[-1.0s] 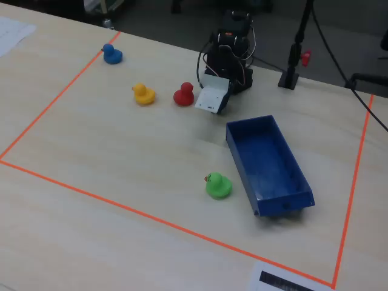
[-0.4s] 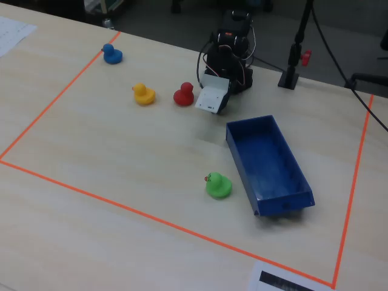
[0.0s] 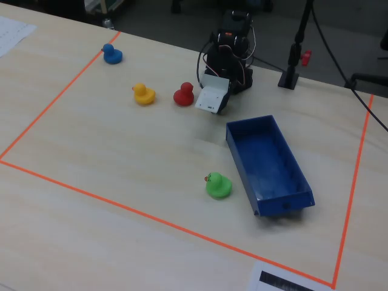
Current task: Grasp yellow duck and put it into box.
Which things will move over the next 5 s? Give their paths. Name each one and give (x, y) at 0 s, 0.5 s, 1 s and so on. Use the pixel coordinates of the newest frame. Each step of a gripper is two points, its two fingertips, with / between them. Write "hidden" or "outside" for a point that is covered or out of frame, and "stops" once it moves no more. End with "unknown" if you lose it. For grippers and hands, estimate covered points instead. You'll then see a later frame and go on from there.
yellow rubber duck: (144, 95) (144, 95) (144, 95) (144, 95) (144, 95) (144, 95) (144, 95) (144, 95) (144, 95) (144, 92) (148, 87)
gripper: (214, 114)/(214, 114) (214, 114)/(214, 114) (214, 114)/(214, 114) (214, 114)/(214, 114) (216, 115)/(216, 115) (186, 118)/(186, 118) (117, 82)/(119, 84) (113, 78)/(113, 85) (125, 89)/(126, 99) (135, 91)/(136, 100) (129, 88)/(129, 89)

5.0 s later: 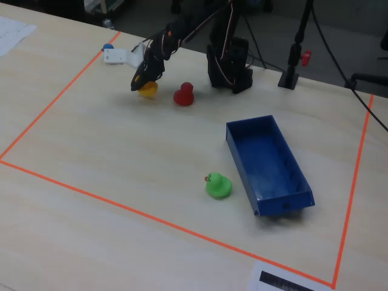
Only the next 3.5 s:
yellow rubber duck: (146, 87) (181, 92) (259, 97) (271, 128) (265, 153) stops
gripper: (130, 88)/(130, 89) (162, 103)/(163, 104) (248, 116)/(250, 117) (262, 141)/(270, 143) (229, 140)/(234, 142) (191, 116)/(191, 116) (212, 118)/(212, 118) (215, 115)/(215, 115)

